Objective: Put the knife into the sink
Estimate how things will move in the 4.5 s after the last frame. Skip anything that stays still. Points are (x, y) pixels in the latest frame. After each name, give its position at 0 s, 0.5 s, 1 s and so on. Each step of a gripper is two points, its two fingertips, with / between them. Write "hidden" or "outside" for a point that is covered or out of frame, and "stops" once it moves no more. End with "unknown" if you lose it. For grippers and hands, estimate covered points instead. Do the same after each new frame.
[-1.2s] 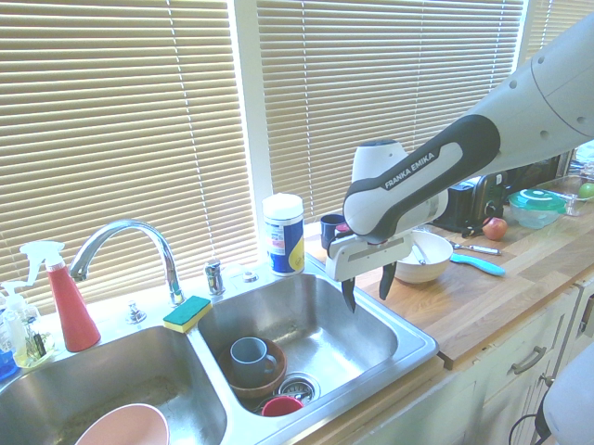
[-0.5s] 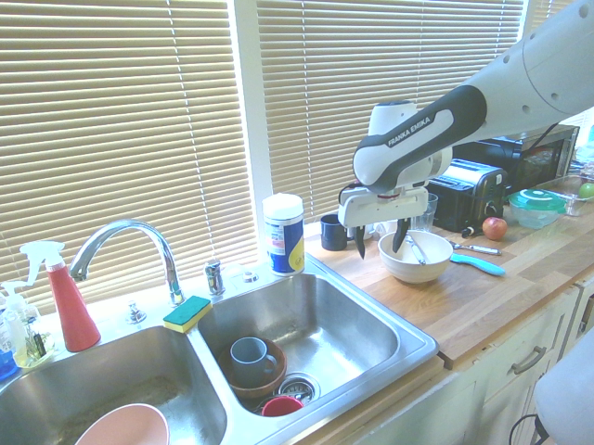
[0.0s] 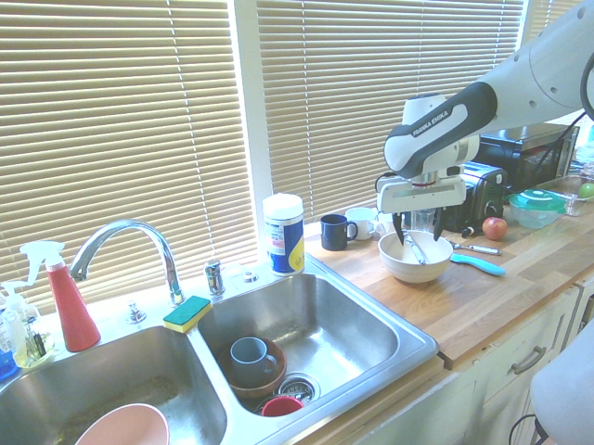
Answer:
silver table knife: (413, 246) (413, 246) (414, 246) (417, 247) (412, 244) (376, 234) (341, 273) (319, 323) (313, 343) (307, 363)
robot gripper: (403, 245)/(435, 241) (411, 258)/(442, 255) (412, 262)/(435, 259) (417, 263)/(429, 261) (413, 259)/(422, 256) (376, 249)/(386, 246) (340, 288)/(350, 284) (317, 337)/(328, 333) (312, 356)/(322, 351) (306, 376)/(316, 370)

